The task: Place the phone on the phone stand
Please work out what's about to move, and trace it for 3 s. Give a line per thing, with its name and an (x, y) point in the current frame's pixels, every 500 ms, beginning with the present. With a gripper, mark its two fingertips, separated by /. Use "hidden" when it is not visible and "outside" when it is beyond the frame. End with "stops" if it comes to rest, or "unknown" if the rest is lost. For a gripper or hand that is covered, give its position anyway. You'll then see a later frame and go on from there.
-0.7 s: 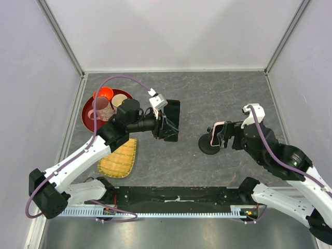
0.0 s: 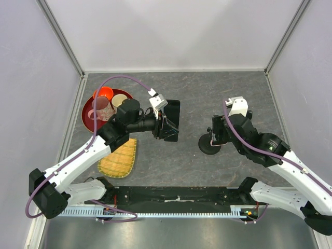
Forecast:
phone in pink case: (219, 133) (218, 133) (215, 129) (204, 118) stops
black round-base phone stand: (210, 142) (210, 142) (208, 139) (198, 129) (198, 127) stops
robot's right gripper: (215, 128)/(236, 125) (213, 127)/(231, 125) (209, 122)/(226, 120) (198, 110)/(214, 108) (200, 107)/(217, 108) (198, 107)/(217, 109) (209, 105)/(230, 106)

